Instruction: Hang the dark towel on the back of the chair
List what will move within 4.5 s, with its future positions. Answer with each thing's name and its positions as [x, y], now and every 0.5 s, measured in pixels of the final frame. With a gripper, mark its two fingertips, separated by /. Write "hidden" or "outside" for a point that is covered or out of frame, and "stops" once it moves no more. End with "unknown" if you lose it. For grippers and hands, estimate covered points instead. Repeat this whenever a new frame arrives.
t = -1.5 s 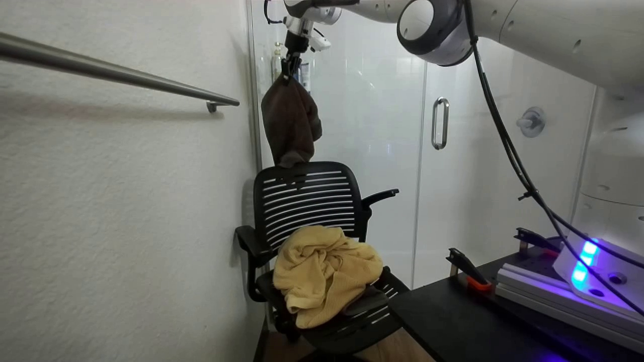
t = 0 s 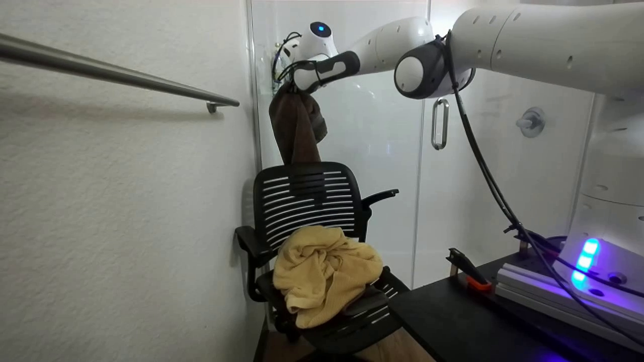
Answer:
dark brown towel: [300, 139] [296, 137] [292, 136] [288, 136] [288, 138] [291, 136] [294, 132] [294, 161] [293, 172] [293, 178]
gripper: [289, 89]/[289, 91] [282, 96]/[282, 97] [285, 88]/[285, 89] [283, 86]/[281, 86] [290, 91]/[288, 91] [299, 79]/[297, 80] [299, 77]/[297, 78] [298, 114]/[296, 114] [292, 148]/[290, 147] [298, 156]/[287, 154]

